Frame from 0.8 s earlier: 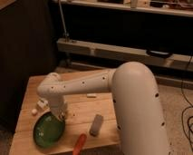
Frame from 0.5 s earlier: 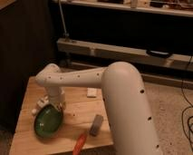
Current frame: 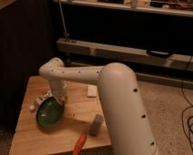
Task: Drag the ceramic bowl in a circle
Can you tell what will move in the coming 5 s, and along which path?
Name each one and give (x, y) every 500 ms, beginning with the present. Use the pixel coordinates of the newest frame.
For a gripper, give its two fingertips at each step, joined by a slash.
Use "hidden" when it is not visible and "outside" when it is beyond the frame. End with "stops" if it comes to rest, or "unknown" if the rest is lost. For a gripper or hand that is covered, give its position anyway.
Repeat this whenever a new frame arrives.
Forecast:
green ceramic bowl: (50, 112) (59, 116) (68, 120) (58, 122) (52, 130) (44, 134) (39, 131) (41, 127) (47, 123) (54, 121) (54, 122)
robot's right gripper: (64, 104)/(63, 105) (80, 106)/(78, 106) (81, 112)/(80, 113) (72, 114)/(71, 114) (65, 122)/(63, 123) (60, 125)/(59, 126) (52, 122)/(51, 123) (56, 116)/(55, 117) (64, 114)/(63, 115) (67, 114)/(66, 115) (69, 115)/(68, 116)

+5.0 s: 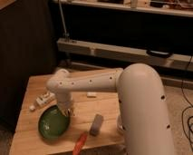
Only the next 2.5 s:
green ceramic bowl: (54, 122) (50, 129) (44, 133) (39, 131) (41, 127) (48, 123)
robot's right gripper: (69, 115)/(68, 116) (67, 121)/(65, 122) (58, 124)/(57, 125) (53, 120)/(52, 121) (57, 117)/(55, 118) (64, 115)/(63, 115)

